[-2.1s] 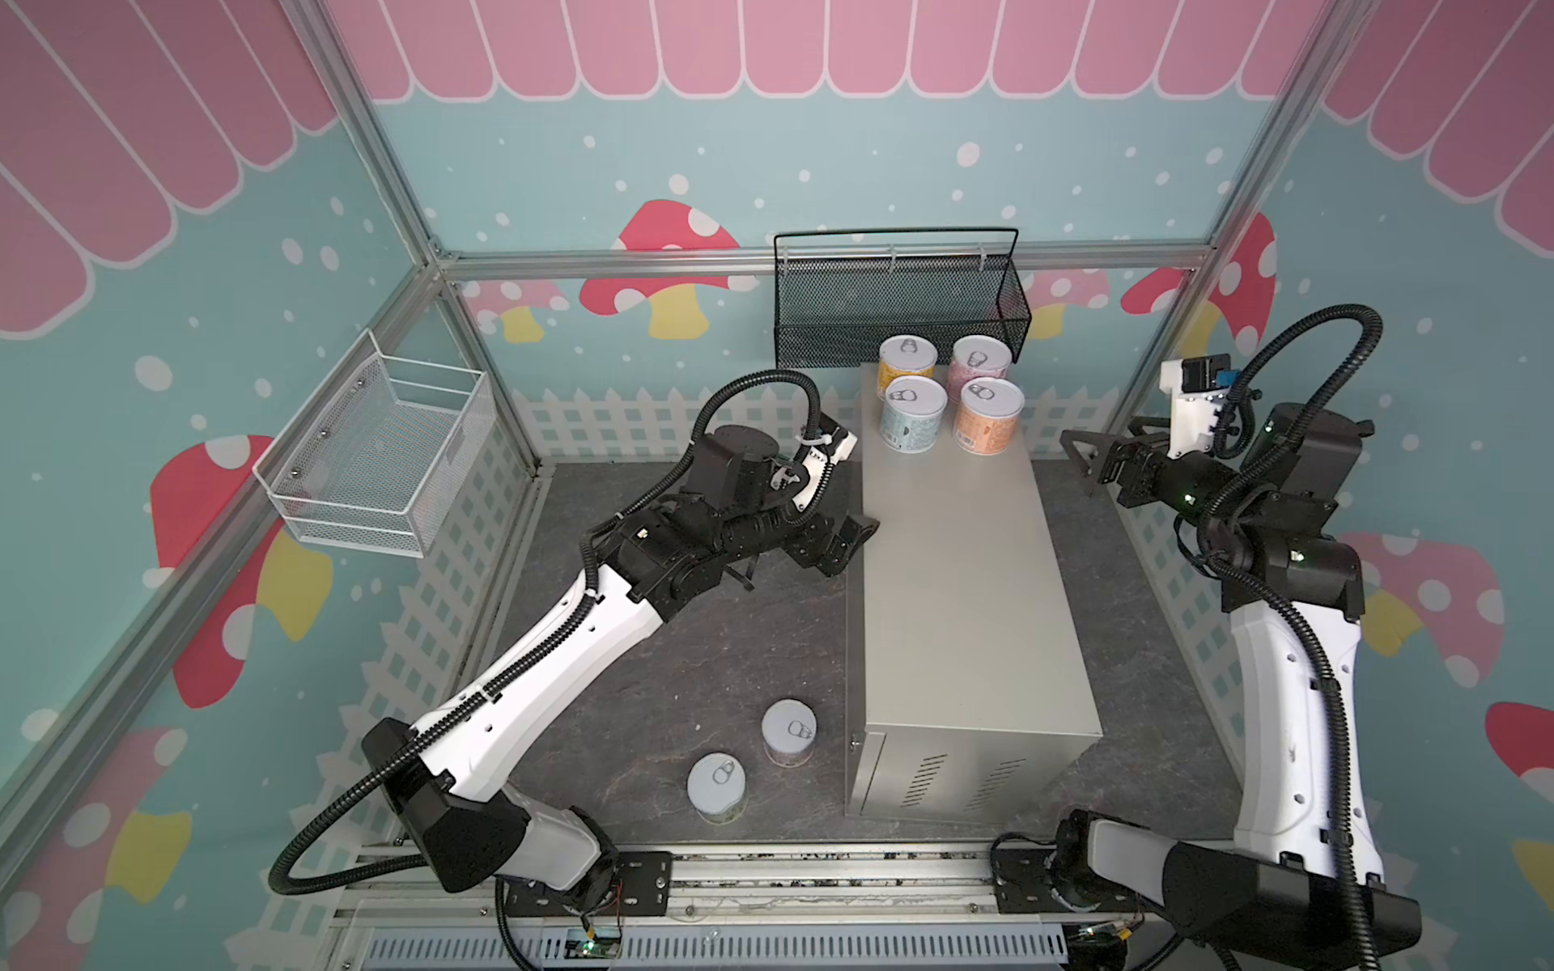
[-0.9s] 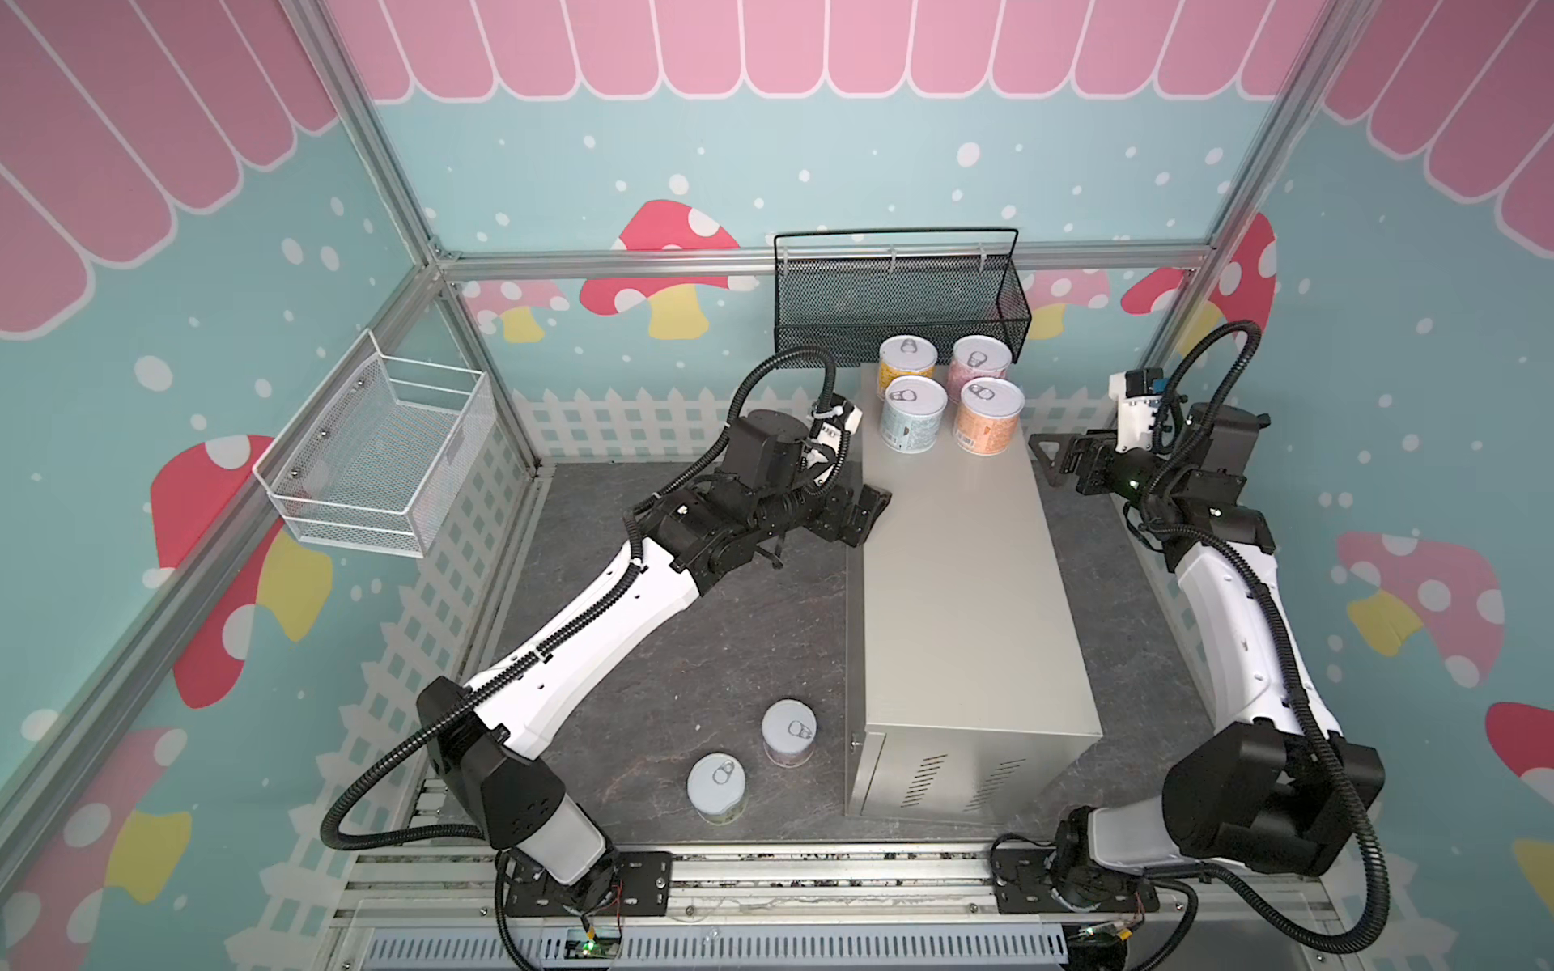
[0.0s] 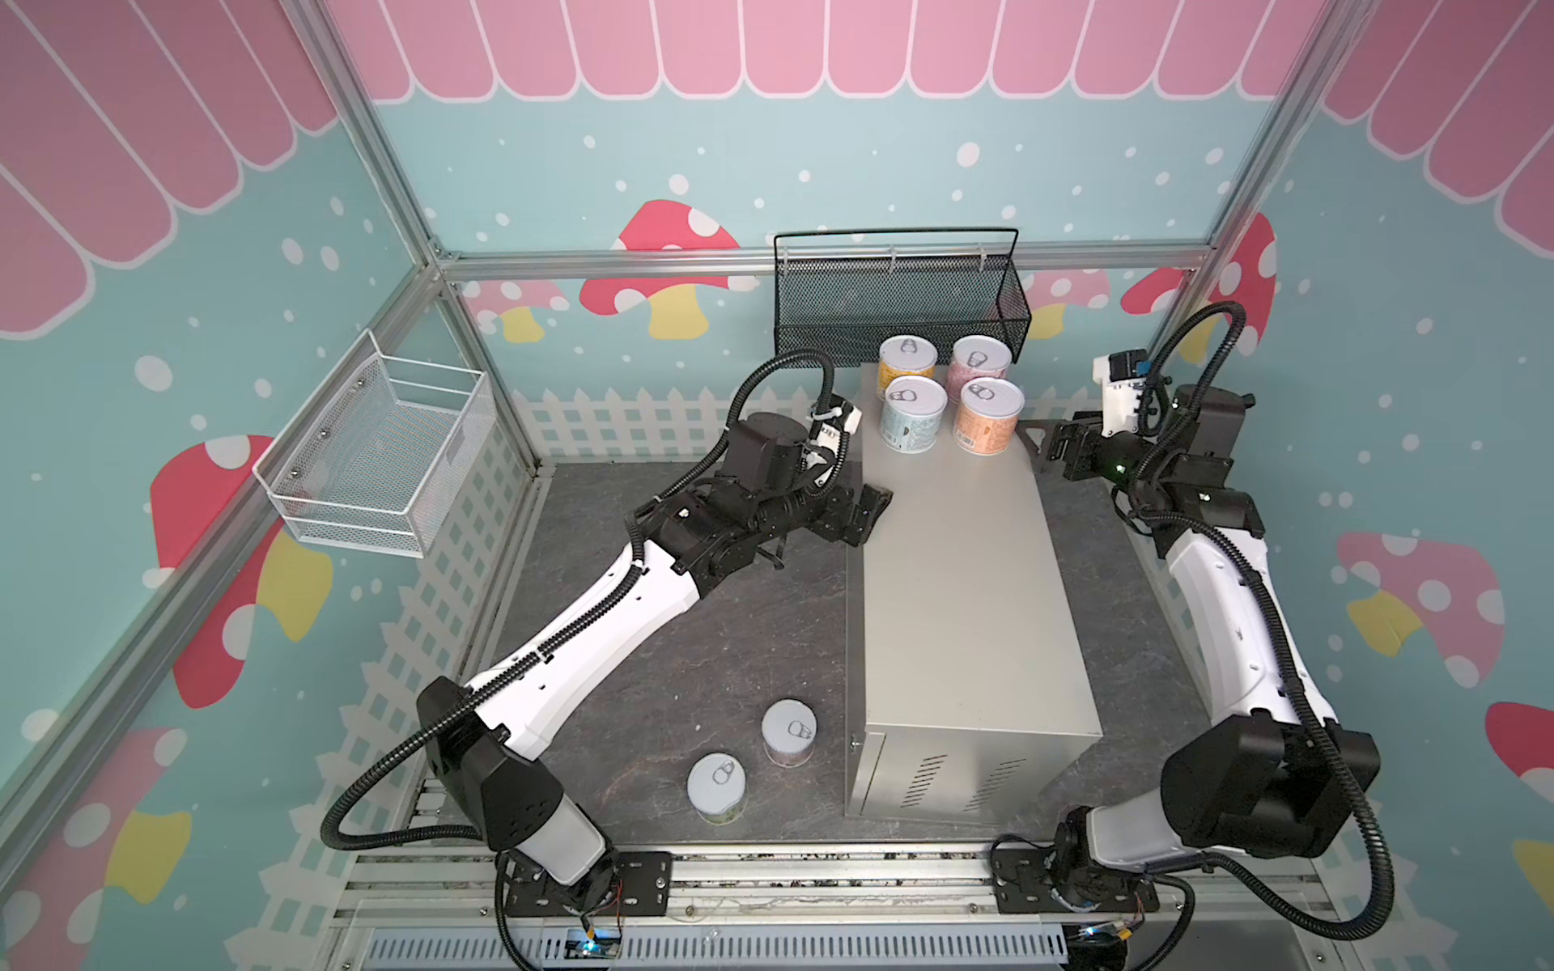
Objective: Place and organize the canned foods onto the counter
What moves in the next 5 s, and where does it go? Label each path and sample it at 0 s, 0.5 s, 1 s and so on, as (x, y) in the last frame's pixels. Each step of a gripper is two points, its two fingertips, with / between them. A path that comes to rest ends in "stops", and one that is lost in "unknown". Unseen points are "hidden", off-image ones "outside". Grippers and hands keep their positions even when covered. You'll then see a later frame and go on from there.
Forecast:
robot's left gripper: (826, 464)/(887, 496) (808, 457)/(871, 483) (828, 451)/(887, 478) (846, 438)/(904, 465) (856, 433)/(913, 459) (857, 429)/(915, 454) (857, 426)/(914, 450) (857, 425)/(914, 450) (838, 443)/(896, 468) (750, 499)/(813, 522) (669, 620)/(738, 625)
robot's right gripper: (1020, 424)/(1074, 418) (1033, 427)/(1094, 422) (1067, 445)/(1142, 438) (1071, 462)/(1149, 450) (1066, 466)/(1142, 453) (1064, 467)/(1141, 454) (1063, 469)/(1139, 456) (1063, 469)/(1139, 456) (1052, 473)/(1122, 452) (978, 476)/(1033, 435) (853, 523)/(899, 461)

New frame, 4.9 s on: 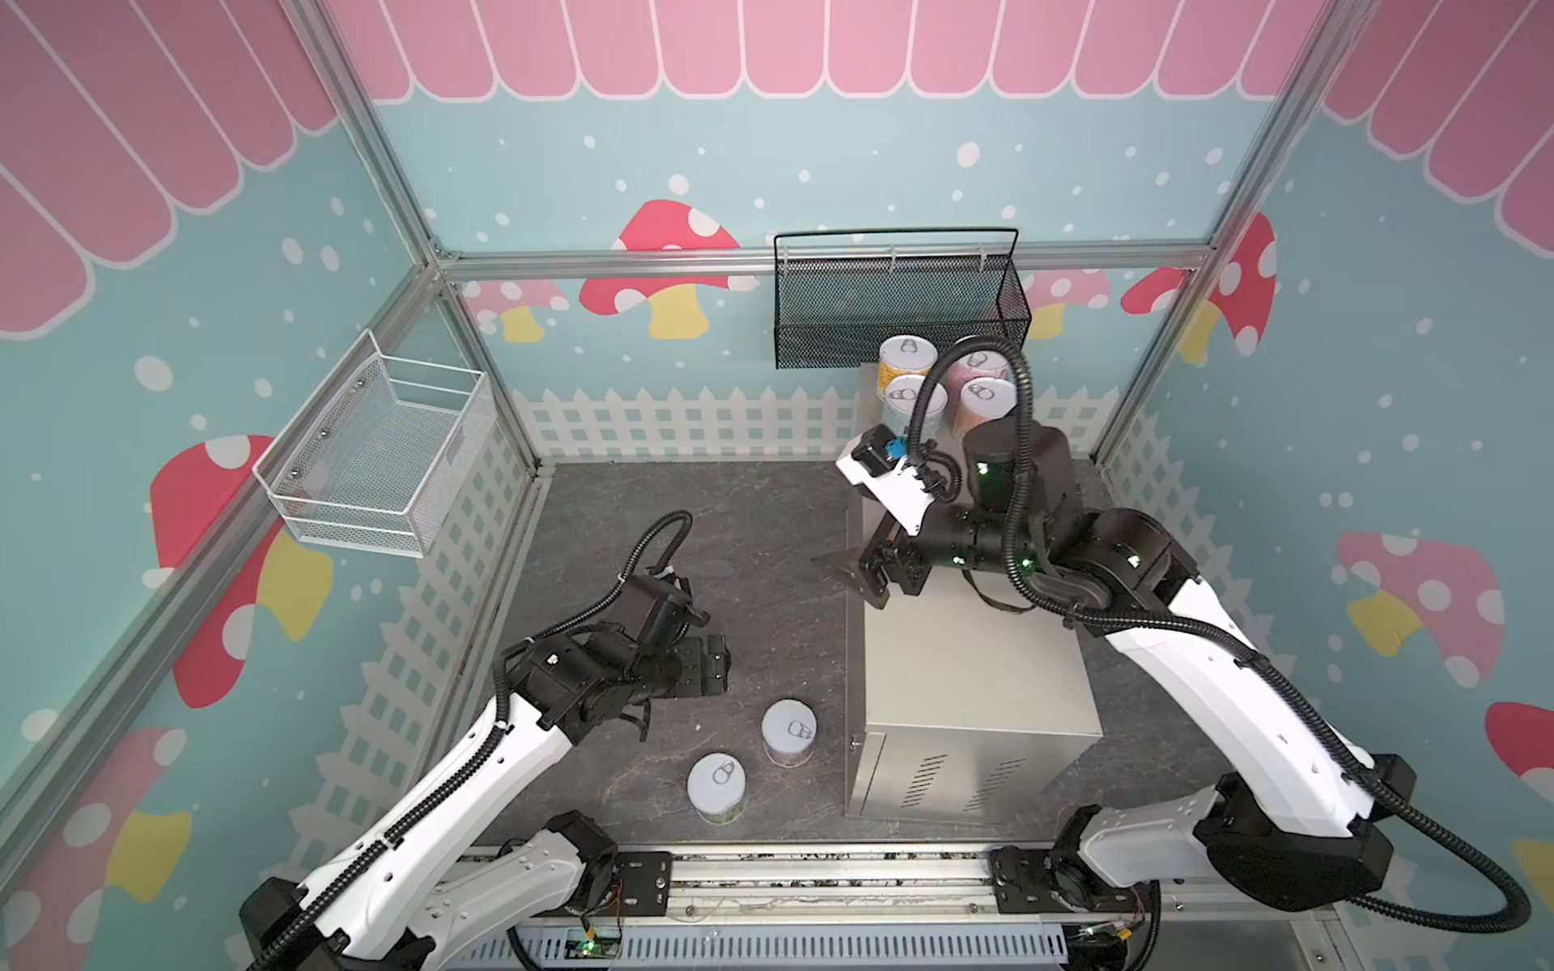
green-labelled can: (716, 787) (720, 786) (723, 785) (727, 784) (730, 784) (733, 784) (726, 787) hidden hidden hidden (743, 556)
robot's left gripper: (682, 594)/(750, 604) (672, 715)/(741, 713) (670, 783)/(740, 779) (691, 786)/(758, 781) (697, 775)/(765, 773) (699, 786)/(765, 786) (702, 787)/(756, 790) (704, 728)/(757, 732) (659, 631)/(714, 637) (689, 568)/(737, 579) (725, 555)/(761, 569)
robot's right gripper: (883, 507)/(931, 450) (769, 624)/(802, 544) (758, 671)/(790, 588) (774, 664)/(810, 582) (776, 660)/(813, 578) (774, 658)/(811, 576) (774, 658)/(811, 576) (778, 656)/(814, 573) (801, 649)/(841, 564) (794, 642)/(834, 557) (782, 628)/(821, 545)

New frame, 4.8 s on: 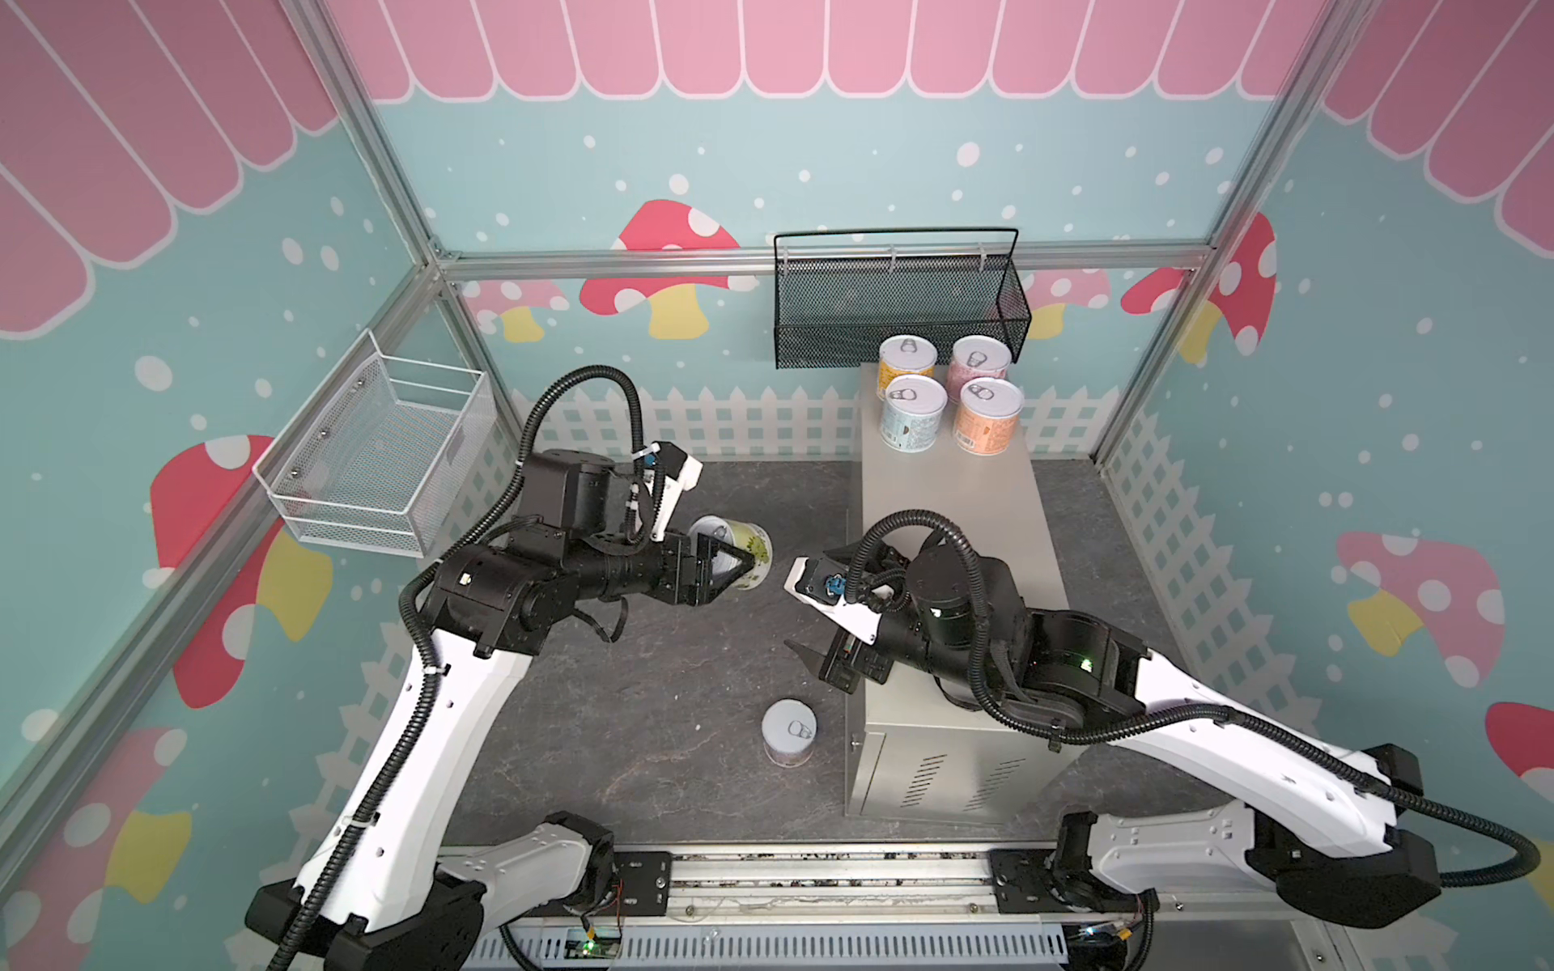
green-labelled can: (733, 551) (754, 562) (760, 570) (765, 571) (786, 557) (900, 544) (968, 546) (983, 559) (988, 566) (986, 528) (997, 490)
robot's left gripper: (706, 550)/(748, 561) (735, 558)/(767, 575) (746, 565)/(775, 585) (749, 564)/(779, 586) (725, 541)/(769, 577) (704, 510)/(755, 541) (777, 524)/(815, 562) (812, 518)/(847, 564) (814, 533)/(849, 577) stops
robot's right gripper: (790, 641)/(827, 556) (776, 620)/(815, 538) (754, 611)/(789, 527) (755, 605)/(782, 536) (768, 592)/(800, 529) (883, 550)/(940, 508) (960, 570)/(1026, 542) (949, 574)/(1017, 547) (954, 573)/(1026, 543) (953, 531)/(1018, 511) (967, 481)/(1028, 466)

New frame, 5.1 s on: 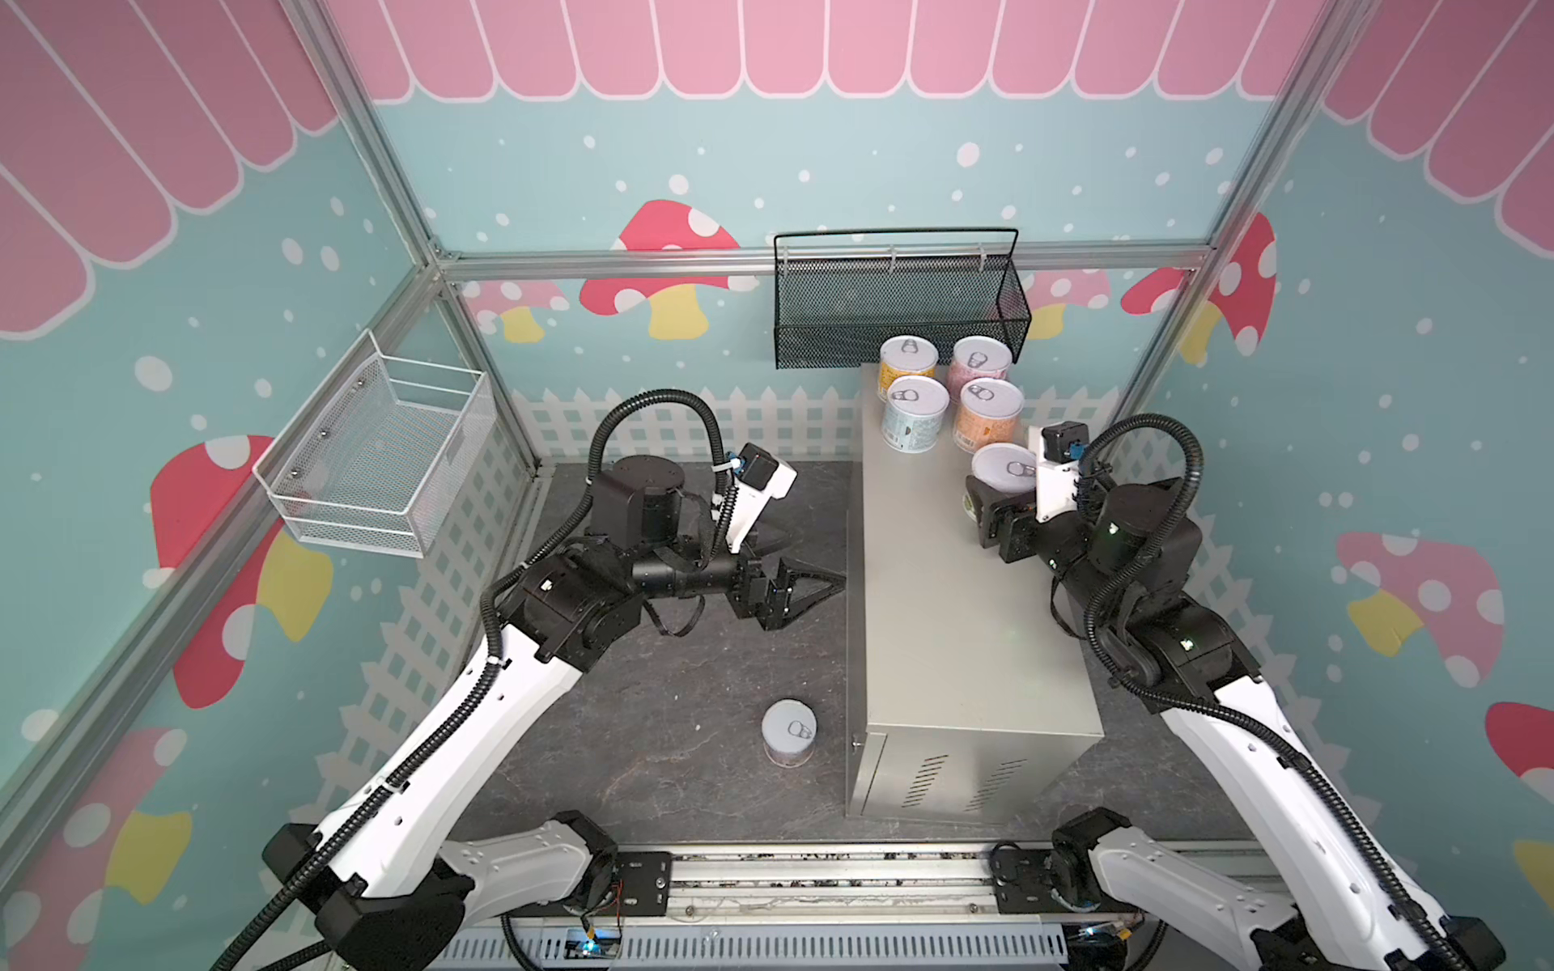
robot's left gripper: (804, 536)/(842, 582) (799, 532)/(837, 577) (797, 530)/(835, 574) (812, 534)/(847, 579) (857, 519)/(901, 581) stops
robot's right gripper: (971, 479)/(1031, 462) (959, 494)/(1029, 466) (975, 500)/(1043, 478) (979, 494)/(1038, 476) (981, 486)/(1038, 469) (974, 481)/(1029, 462) (976, 480)/(1031, 461) (978, 477)/(1033, 459) (971, 481)/(1043, 456) (1012, 417)/(1098, 385) (1085, 403)/(1162, 394)

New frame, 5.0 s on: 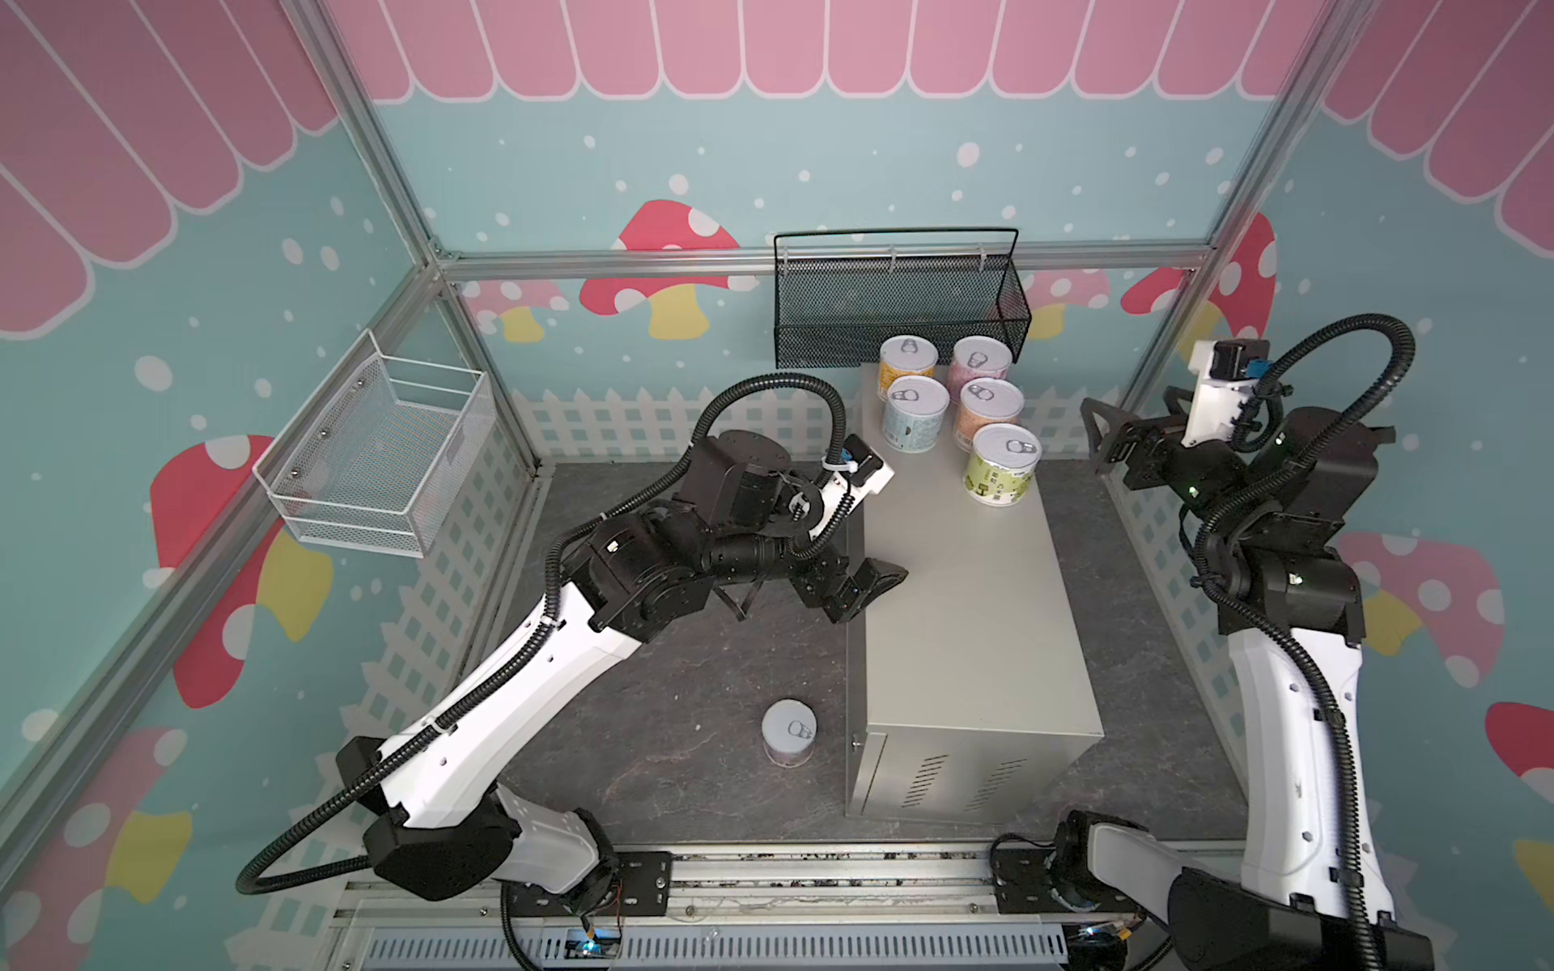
robot's left gripper: (853, 509)/(902, 575) (866, 508)/(917, 574) (884, 509)/(941, 571) (878, 504)/(939, 564) (880, 503)/(940, 563) (880, 502)/(940, 562) (876, 500)/(938, 559) (841, 473)/(909, 517) (798, 473)/(866, 509) (716, 506)/(785, 532) (706, 595)/(771, 607)
robot's right gripper: (1085, 403)/(1162, 394) (1063, 463)/(1123, 458) (1049, 481)/(1103, 473) (1035, 483)/(1087, 475) (1031, 479)/(1083, 470) (1029, 476)/(1082, 468) (1042, 476)/(1103, 470) (1072, 444)/(1147, 433) (1051, 431)/(1130, 400) (946, 455)/(1009, 412) (834, 532)/(881, 467)

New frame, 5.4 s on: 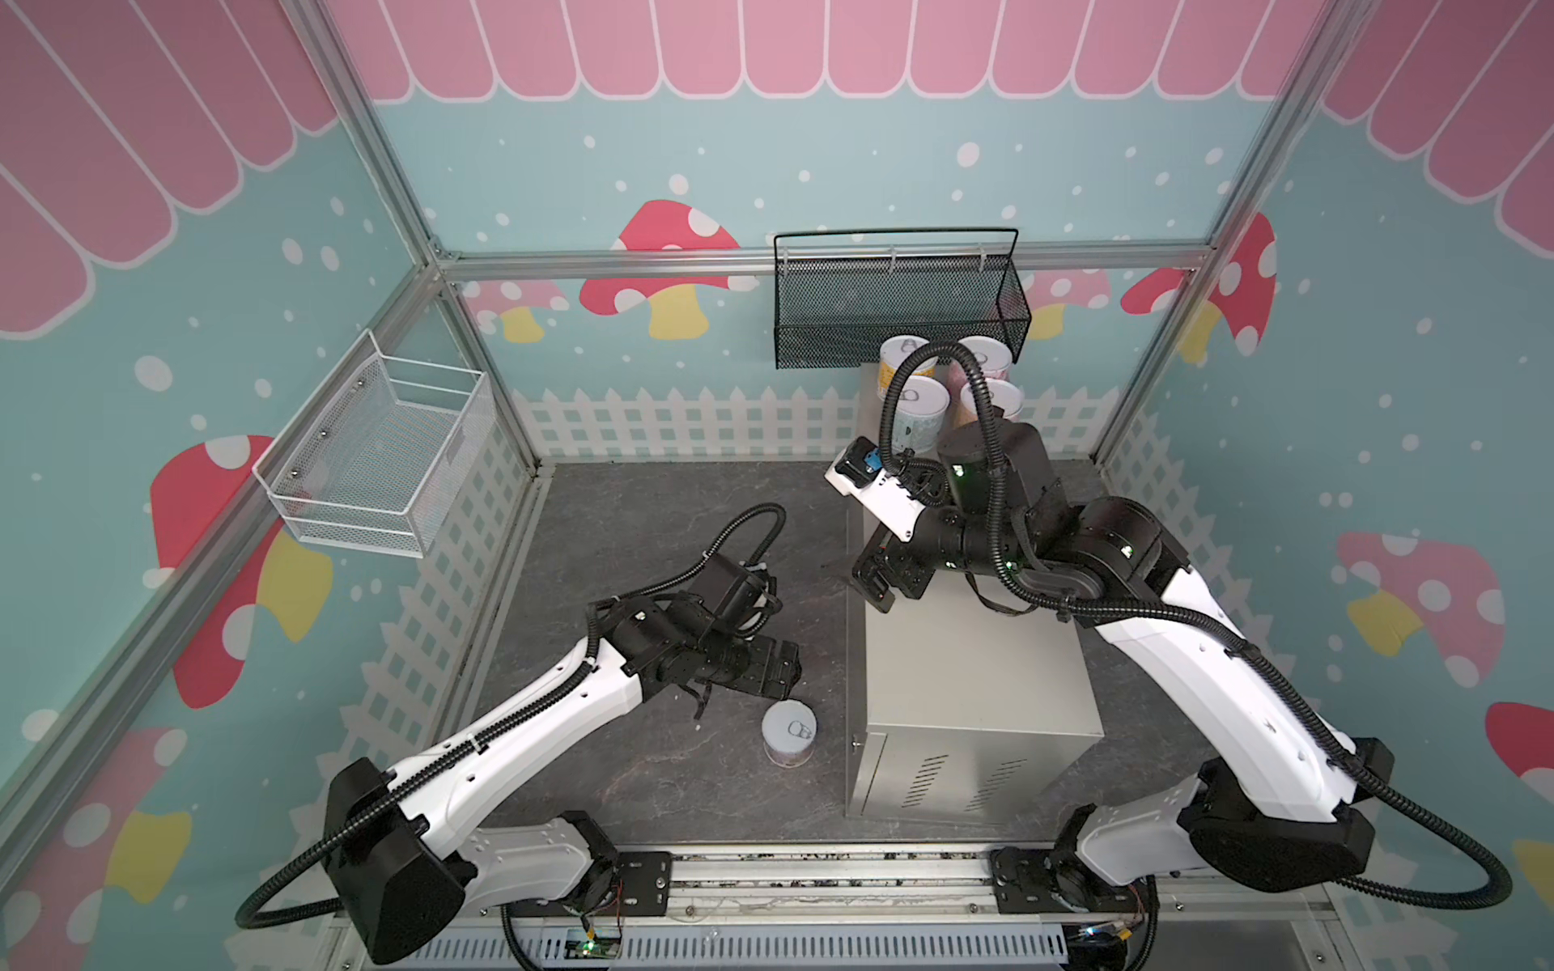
pink-labelled can: (789, 733) (789, 733) (789, 733) (788, 732) hidden (724, 636) (742, 594) (774, 552) (824, 549) (867, 573) (884, 578)
robot's left gripper: (734, 659)/(797, 673) (747, 714)/(808, 738) (754, 727)/(813, 751) (764, 719)/(814, 739) (741, 707)/(786, 726) (703, 631)/(751, 645) (712, 580)/(759, 602) (745, 528)/(788, 557) (796, 522)/(832, 556) (844, 551)/(878, 589) (871, 548)/(904, 588)
robot's right gripper: (827, 566)/(871, 496) (834, 580)/(879, 506) (837, 583)/(882, 509) (834, 583)/(879, 510) (836, 584)/(882, 511) (847, 584)/(893, 510) (868, 587)/(918, 515) (925, 607)/(981, 536) (963, 623)/(1026, 560) (977, 630)/(1042, 569) (988, 638)/(1053, 578)

